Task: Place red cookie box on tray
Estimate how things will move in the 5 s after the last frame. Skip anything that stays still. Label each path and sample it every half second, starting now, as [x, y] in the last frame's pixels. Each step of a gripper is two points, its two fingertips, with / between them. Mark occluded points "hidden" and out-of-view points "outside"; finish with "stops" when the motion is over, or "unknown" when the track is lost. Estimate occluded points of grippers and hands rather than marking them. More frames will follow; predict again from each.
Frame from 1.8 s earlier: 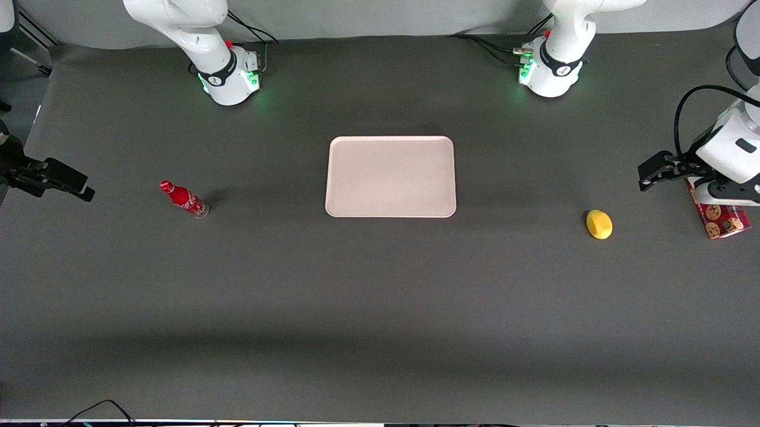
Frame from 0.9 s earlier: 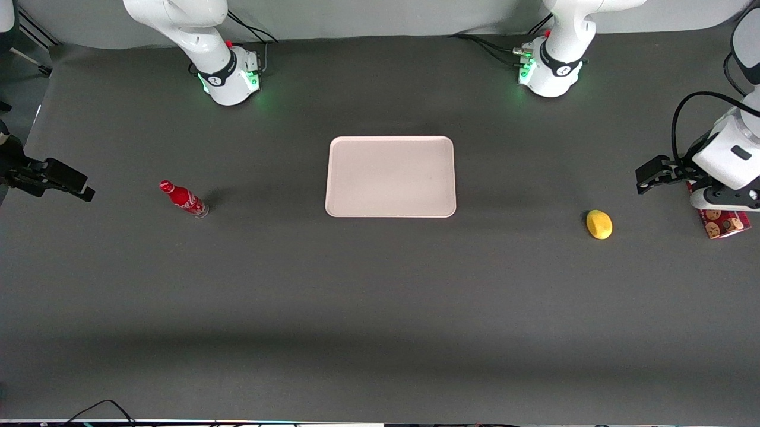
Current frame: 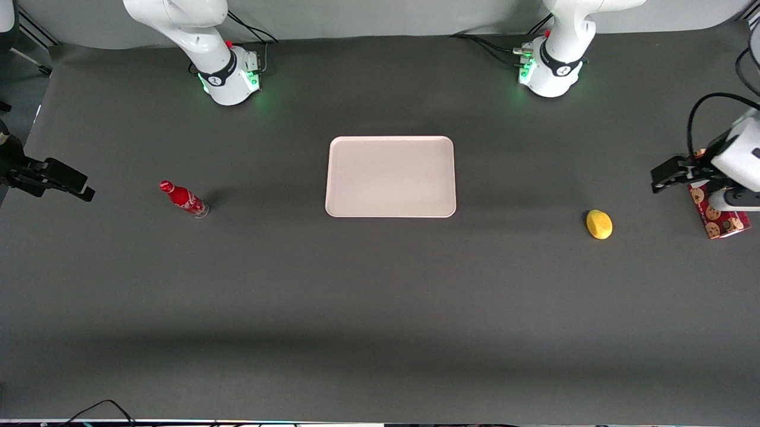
gripper: [654, 189]/[705, 188] [725, 178]/outside outside [750, 168]/outside [723, 178]/[759, 176] [709, 185]/[742, 181] [697, 193]/[728, 189] [705, 193]/[713, 193] [739, 202]/[745, 202] outside outside

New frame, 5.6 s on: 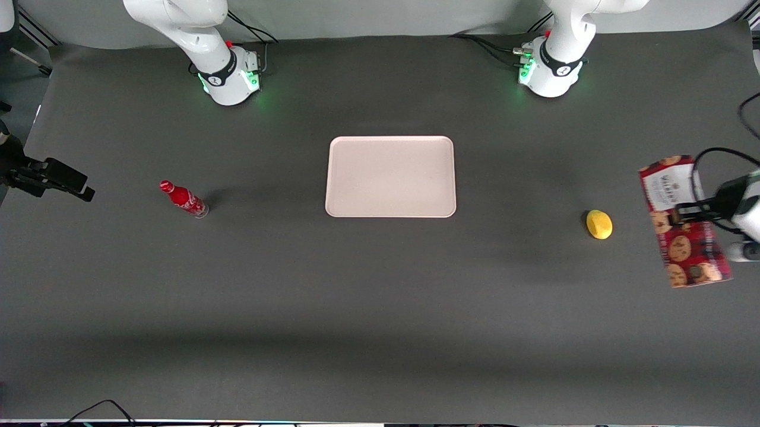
red cookie box: [685, 222] [603, 207] [522, 192] [443, 177] [429, 166] [432, 165] [432, 168] stops
gripper: [673, 220]/[680, 219] [554, 208]/[561, 208] [476, 188]/[483, 187] [435, 173]/[441, 173] [424, 165]/[429, 165] [431, 165]/[436, 165] [430, 169]/[435, 169] [430, 169]/[437, 169] [420, 168]/[448, 168] [416, 172]/[446, 172] [441, 172]/[478, 172]

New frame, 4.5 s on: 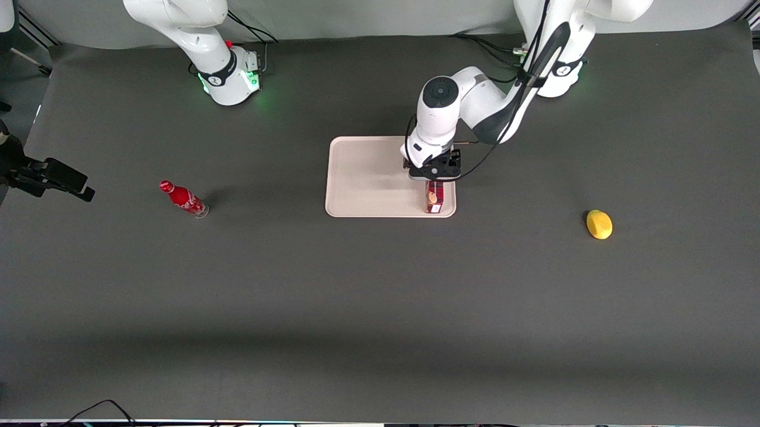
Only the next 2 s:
gripper: [416, 172]/[446, 171] [440, 172]/[477, 173] [536, 174]/[580, 177] [599, 186]/[646, 185] [634, 200]/[683, 197]

